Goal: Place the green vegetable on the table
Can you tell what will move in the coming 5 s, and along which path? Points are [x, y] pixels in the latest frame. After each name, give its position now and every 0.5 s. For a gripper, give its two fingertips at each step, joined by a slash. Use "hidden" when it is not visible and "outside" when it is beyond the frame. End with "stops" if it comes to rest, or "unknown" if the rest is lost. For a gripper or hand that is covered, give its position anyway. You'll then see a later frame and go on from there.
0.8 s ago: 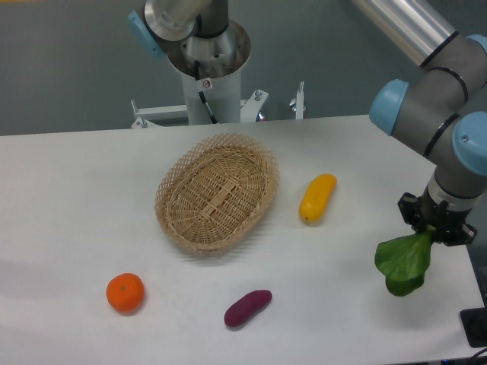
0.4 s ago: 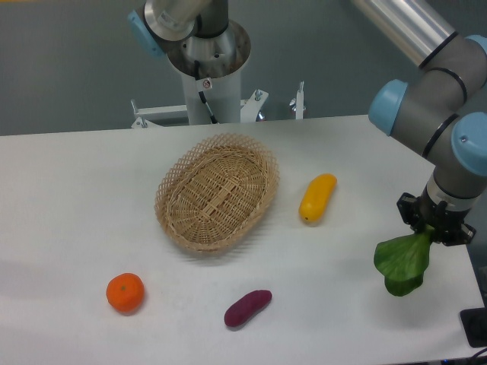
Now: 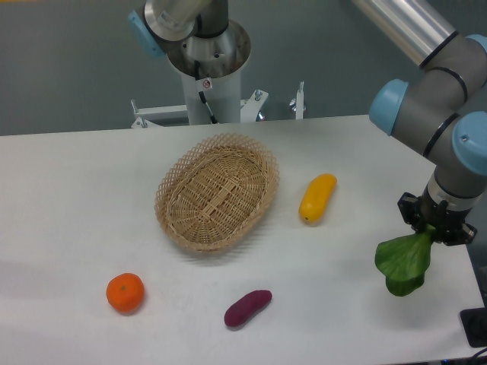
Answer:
green bok choy: [410, 256] [373, 279] [305, 300] [197, 299] [111, 269] [80, 253] [79, 256] stops
gripper: [428, 242]/[414, 234] [418, 246]/[404, 239] [331, 287]/[316, 280] [224, 284]/[212, 276] [134, 261]/[125, 250] [99, 238]/[92, 227] [103, 244]/[88, 218] [96, 244]/[75, 212] [171, 252]/[140, 225] [284, 253]/[243, 232] [394, 246]/[349, 225]

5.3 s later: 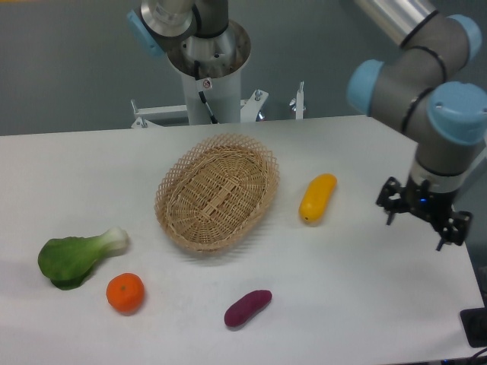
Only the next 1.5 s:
gripper: [438, 244]/[392, 221] [460, 236]/[418, 209] [469, 235]/[428, 207] [467, 235]/[427, 207]

